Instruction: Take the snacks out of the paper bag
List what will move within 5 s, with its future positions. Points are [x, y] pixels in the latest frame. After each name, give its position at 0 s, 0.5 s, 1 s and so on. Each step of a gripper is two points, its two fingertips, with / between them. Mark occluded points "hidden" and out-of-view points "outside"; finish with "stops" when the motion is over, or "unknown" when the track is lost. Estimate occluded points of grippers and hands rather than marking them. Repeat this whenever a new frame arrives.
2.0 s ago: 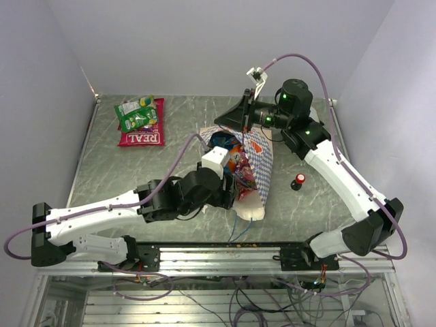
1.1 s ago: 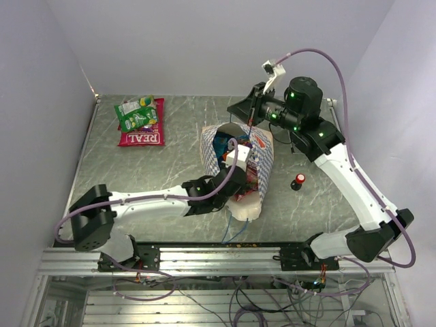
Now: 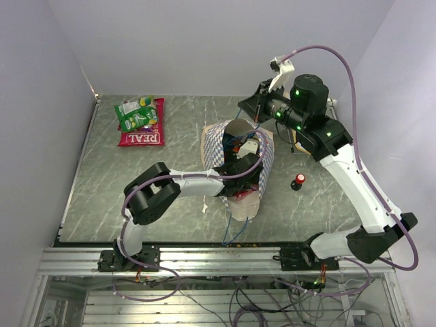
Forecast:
purple candy pack: [245, 174] [245, 173] [246, 172] [248, 163] [247, 154] [238, 145] [215, 134] [171, 117] [143, 115] [140, 109] [139, 108]
small red snack packet: [243, 193] [243, 191] [239, 194] [245, 192] [244, 188] [243, 186] stops
robot's left gripper: [234, 166]/[255, 171] [245, 170]/[251, 172] [244, 174]/[245, 174] [241, 162]/[242, 162] [238, 152]/[239, 153] [232, 155]/[232, 155] [199, 136]/[199, 136] [160, 117]/[160, 117] [131, 125]/[131, 125] [135, 106]/[135, 105] [137, 109]/[139, 108]
robot's right gripper: [239, 103]/[240, 103] [242, 103]/[242, 103] [241, 103]/[242, 103] [243, 102]/[243, 102] [245, 100]/[245, 99] [245, 98]/[246, 98] [245, 97]/[245, 97] [242, 97]/[242, 97] [244, 100]/[244, 100] [247, 100]/[247, 100] [248, 99]/[248, 99]

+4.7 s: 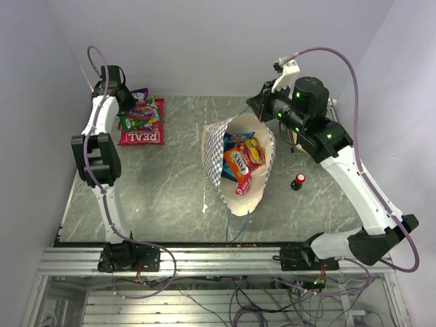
robot's left gripper: [136, 108]/[136, 108] [134, 113]/[140, 109] [125, 115]/[139, 106] [123, 116]/[140, 106] [147, 139]/[166, 132] [187, 152]/[204, 152] [235, 160]/[252, 170] [241, 168]/[252, 176] [239, 160]/[250, 170] [234, 152]/[250, 165] [234, 154]/[248, 166]
robot's right gripper: [249, 100]/[249, 100] [247, 99]/[248, 99] [243, 100]/[244, 99] [243, 103]/[243, 103] [239, 108]/[239, 107] [237, 106]/[237, 106] [237, 105]/[237, 105] [239, 104]/[239, 104] stops

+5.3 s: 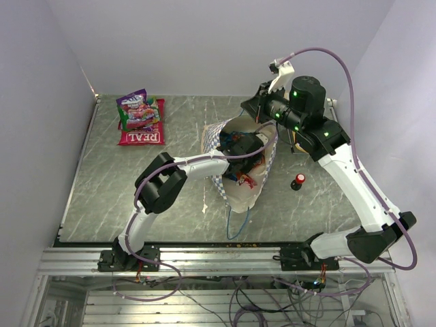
orange Fox's candy pack: [245, 156] [245, 156] [243, 158] [240, 164] [239, 161] [230, 153] [207, 135] [166, 107] [140, 110] [138, 104] [134, 102]
small red snack packet: [246, 181] [244, 179] [238, 181] [242, 177] [243, 176] [243, 175] [244, 174] [246, 173] [247, 171] stops
robot's left gripper: [235, 157]/[246, 166] [240, 161]/[241, 161] [235, 162]/[236, 162] [230, 169]/[231, 169] [228, 167]/[229, 167] [219, 161]/[220, 161] [196, 142]/[196, 143] [157, 116]/[158, 116] [132, 116]/[133, 116] [137, 104]/[137, 104] [132, 109]/[138, 107]
robot's right gripper: [242, 104]/[243, 103] [243, 103]/[243, 103] [242, 103]/[243, 103] [244, 103]/[245, 102] [247, 107]/[247, 106] [247, 106]/[247, 106] [246, 107]/[246, 107] [244, 108]/[244, 108] [237, 112]/[237, 112] [234, 112]/[234, 112] [233, 113]/[234, 113]

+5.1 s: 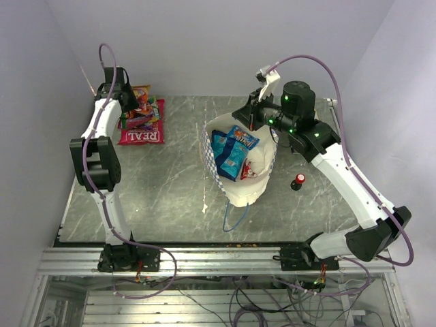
robot's left gripper: [132, 109]/[138, 107] [123, 106]/[141, 100] [117, 105]/[134, 98] [119, 104]/[138, 96] [170, 132]/[187, 130] [213, 156]/[229, 162] [235, 178]/[241, 183] [234, 173]/[240, 178] [226, 163]/[242, 173] [226, 164]/[238, 172] [232, 169]/[233, 169]
robot's right gripper: [233, 113]/[234, 113] [233, 113]/[233, 113] [233, 113]/[233, 113] [233, 113]/[233, 113] [232, 114]/[232, 113] [230, 114]/[230, 114] stops

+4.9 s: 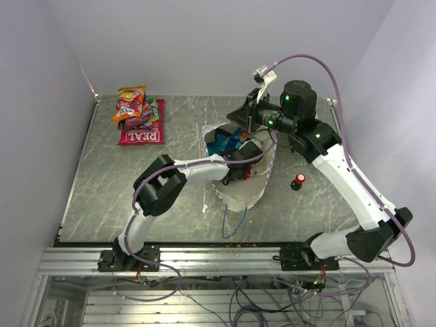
checkered paper bag: [240, 164] [239, 164] [240, 167] [242, 163] [243, 158] [241, 154] [240, 152] [239, 159] [239, 164] stops
blue chip bag: [226, 153] [235, 161] [233, 170] [231, 158] [215, 145] [175, 137] [138, 134] [130, 168] [132, 170] [138, 170] [140, 171]
small red snack packet: [251, 172] [255, 174] [250, 183] [246, 173] [243, 165] stops
blue M&M's packet: [242, 140] [248, 151] [246, 157] [243, 157] stops
robot's left gripper: [232, 168]/[233, 168] [229, 173]/[229, 173] [228, 175]/[229, 176] [225, 167]/[225, 168] [202, 139]/[202, 140] [163, 116]/[164, 117] [144, 130]/[145, 130] [136, 169]/[137, 169] [140, 166]/[141, 166] [137, 169]/[157, 168] [151, 149]/[172, 146]
robot's right gripper: [228, 115]/[228, 115] [228, 113]/[228, 113] [228, 110]/[228, 109] [227, 108]/[227, 108] [226, 108]/[227, 108] [230, 106]/[230, 106] [233, 109]/[233, 109] [235, 112]/[235, 112] [236, 117]/[237, 116] [232, 118]/[232, 118] [231, 118]/[231, 118]

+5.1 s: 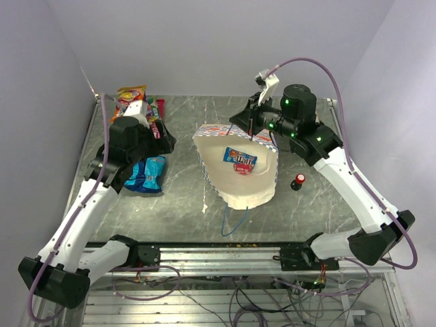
small red snack packet: [243, 168] [243, 168] [243, 168] hidden hidden hidden hidden hidden hidden hidden [224, 158]
robot's left gripper: [153, 143]/[174, 139] [180, 129]/[200, 128] [206, 152]/[226, 157] [236, 166]/[254, 176] [235, 165]/[252, 177] [236, 159]/[254, 172] [243, 167]/[253, 176] [247, 176]/[247, 176] [248, 176]/[248, 176] [241, 168]/[241, 168] [223, 156]/[223, 156]
robot's right gripper: [231, 118]/[231, 118] [226, 116]/[226, 116] [226, 117]/[226, 117] [223, 115]/[223, 114] [223, 110]/[223, 110] [223, 112]/[224, 112] [224, 115]/[224, 114] [221, 117]/[221, 117] [221, 116]/[221, 116] [220, 116]/[220, 116] [222, 112]/[223, 112]

